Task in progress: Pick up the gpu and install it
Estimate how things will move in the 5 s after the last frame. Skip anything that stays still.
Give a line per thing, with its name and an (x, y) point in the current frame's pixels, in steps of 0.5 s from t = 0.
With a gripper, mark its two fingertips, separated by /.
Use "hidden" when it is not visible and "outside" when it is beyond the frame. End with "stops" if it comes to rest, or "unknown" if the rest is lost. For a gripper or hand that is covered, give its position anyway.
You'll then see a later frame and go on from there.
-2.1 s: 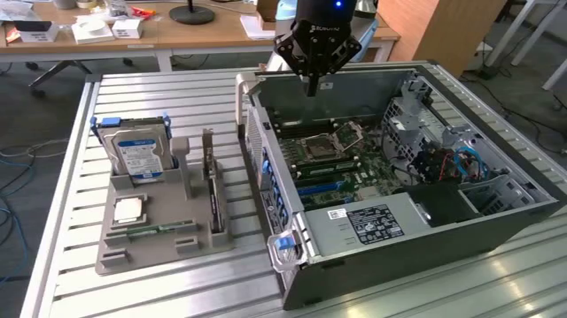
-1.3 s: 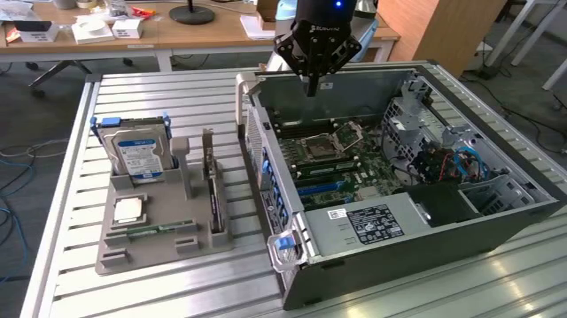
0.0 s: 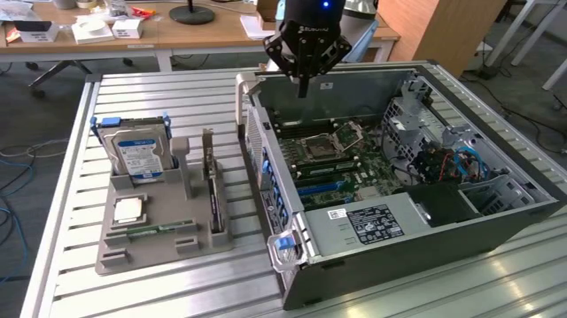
gripper: (301, 93)/(301, 93) (294, 94)/(294, 94) (286, 95)/(286, 95) (276, 96)/(276, 96) (265, 97)/(265, 98) (254, 99)/(254, 99) (242, 100)/(242, 100) (231, 101)/(231, 101) (223, 102)/(223, 102) (218, 103)/(218, 103) (218, 103)/(217, 103)

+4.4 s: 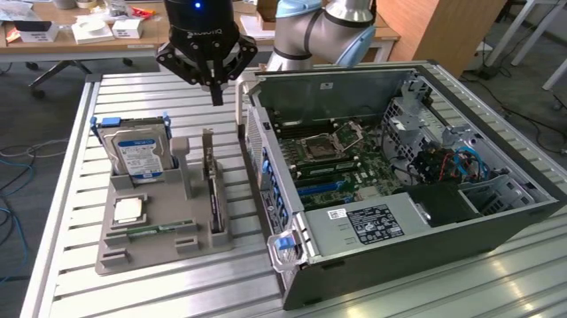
gripper: (219, 103)/(219, 103) (218, 103)/(217, 103) (218, 103)/(217, 103) (216, 103)/(216, 103) (214, 104)/(214, 104) (212, 104)/(212, 104) (212, 104)/(212, 104) (211, 104)/(211, 104) stops

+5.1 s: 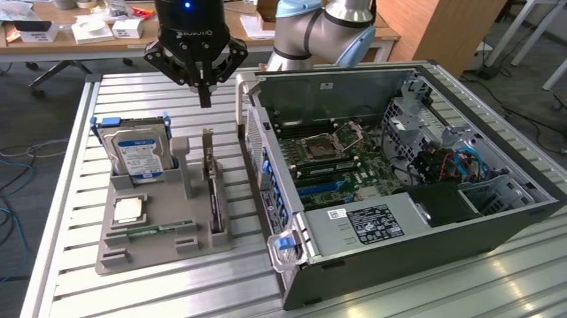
gripper: (207, 105)/(207, 105) (207, 105)/(207, 105) (207, 105)/(207, 105) (207, 108)/(207, 108) (207, 110)/(207, 110) (207, 110)/(207, 110) (207, 110)/(207, 110) (207, 111)/(206, 111) (206, 114)/(206, 114) (205, 117)/(205, 117) (205, 122)/(205, 122)

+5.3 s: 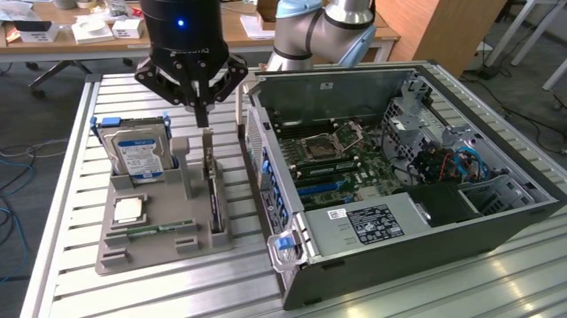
gripper: (204, 124)/(204, 124) (204, 128)/(204, 128) (203, 128)/(203, 128) (201, 129)/(201, 129) (201, 132)/(201, 132) (201, 133)/(201, 133) (201, 134)/(201, 134) (202, 135)/(201, 135) (202, 135)/(201, 135) (202, 135)/(201, 135) (206, 135)/(197, 136)

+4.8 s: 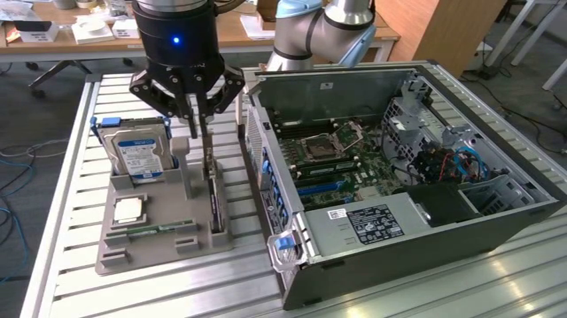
gripper: (203, 135)/(200, 135) (211, 134)/(192, 136) (213, 134)/(190, 136) (213, 135)/(190, 137) (213, 139)/(191, 141) (214, 143)/(192, 146) (214, 147)/(192, 149) stops

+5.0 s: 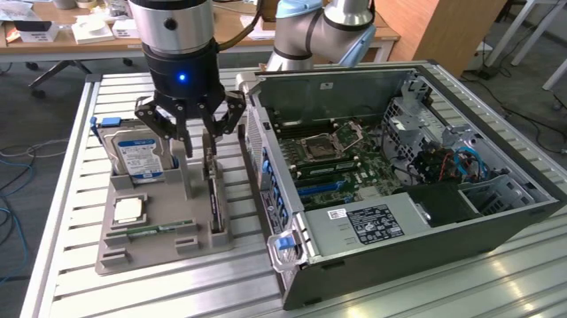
gripper: (215, 151)/(193, 153) (215, 154)/(194, 157) (215, 158)/(195, 160) (216, 159)/(195, 162) (218, 159)/(197, 161) (219, 162)/(198, 164) (219, 164)/(199, 167) (220, 168)/(200, 170) stops

